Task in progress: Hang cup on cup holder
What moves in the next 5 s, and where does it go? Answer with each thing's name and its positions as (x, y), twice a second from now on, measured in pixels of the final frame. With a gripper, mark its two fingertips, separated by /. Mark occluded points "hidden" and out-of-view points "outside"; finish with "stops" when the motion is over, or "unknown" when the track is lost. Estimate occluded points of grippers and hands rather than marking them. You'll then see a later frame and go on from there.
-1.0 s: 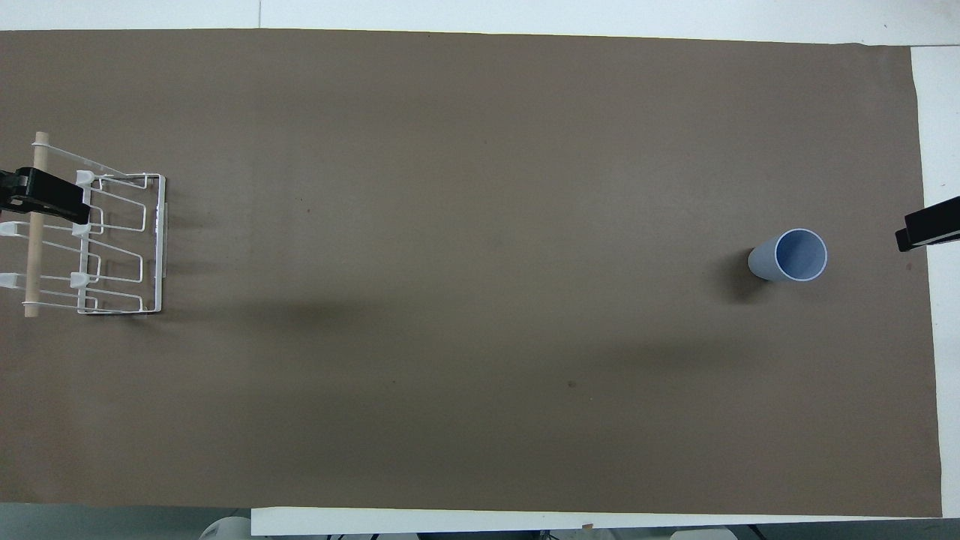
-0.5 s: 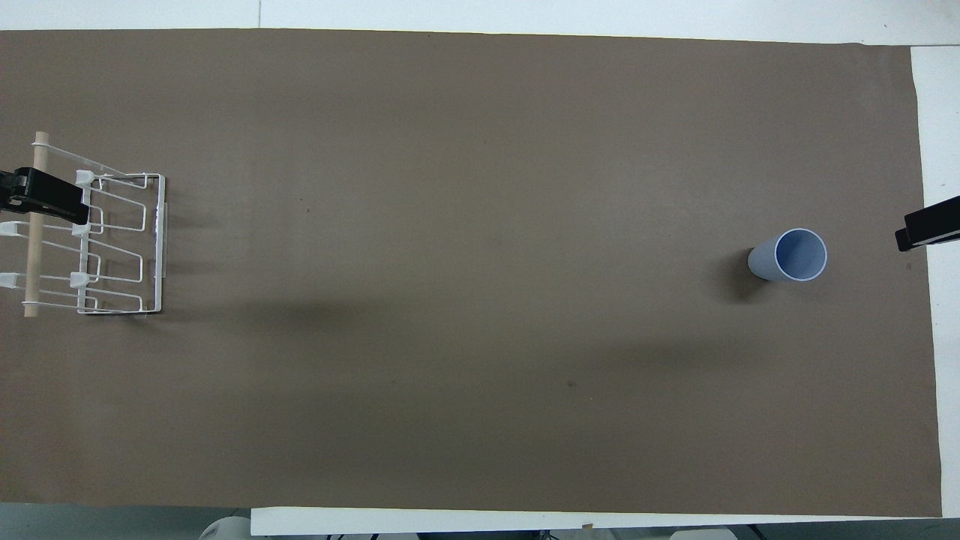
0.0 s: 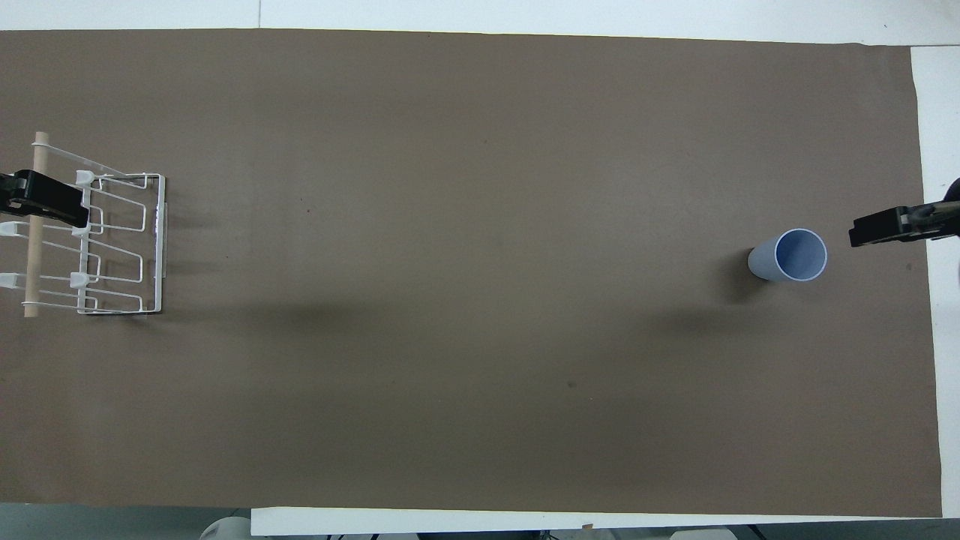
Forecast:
blue cup: (789, 256) (789, 256) (789, 256) (783, 254) (727, 233) (574, 220) (398, 237) (361, 247) (361, 251) (362, 246) (260, 227)
robot's left gripper: (76, 217)/outside (76, 217)/outside (76, 217)/outside (72, 218)/outside (59, 218)/outside (118, 200)/(45, 231) (234, 180)/(194, 253) (297, 201)/(281, 281) (345, 222)/(335, 294) (352, 219)/(346, 278) (241, 193)/(236, 249)
robot's right gripper: (928, 231)/(853, 238) (851, 248)/(792, 258) (850, 252)/(796, 264) (814, 256)/(794, 261) (778, 238)/(775, 239) (589, 228)/(587, 227) (419, 254)/(416, 252) (380, 272)/(378, 270) (385, 274)/(382, 272) (389, 270)/(386, 268) (507, 236)/(475, 206)

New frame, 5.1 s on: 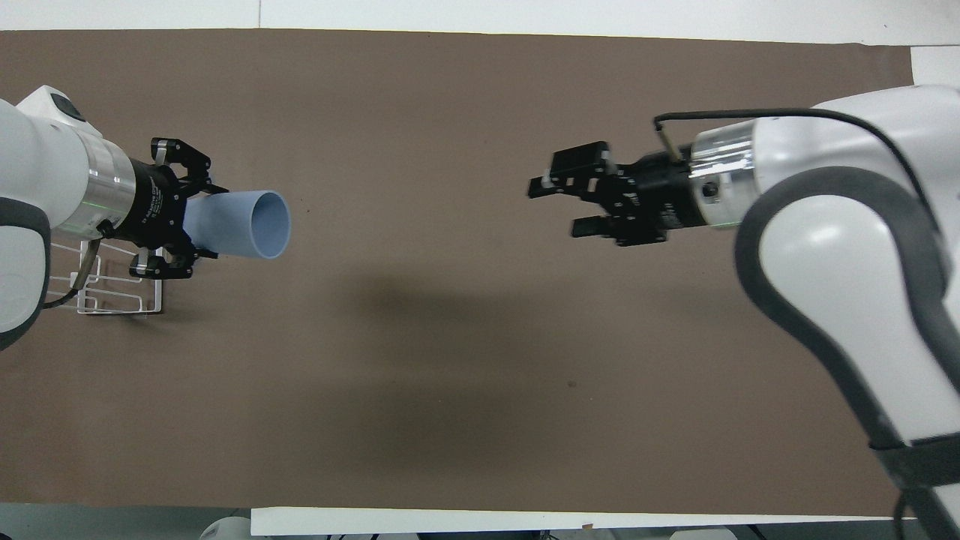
blue cup: (237, 224) (117, 180) (42, 131) (49, 141) (64, 157) (93, 175) (111, 183) hidden (111, 183) stops
robot's left gripper: (219, 194)/(212, 249) (118, 161)/(93, 210) (35, 103)/(4, 151) (51, 118)/(25, 163) (52, 134)/(28, 178) (79, 143)/(54, 186) (103, 136)/(70, 187) (34, 146)/outside (18, 210)/outside (55, 234)/outside (64, 227)/outside
robot's right gripper: (560, 229)/(523, 195) (822, 237)/(753, 222) outside/(879, 246) outside/(885, 250) outside/(881, 255) stops

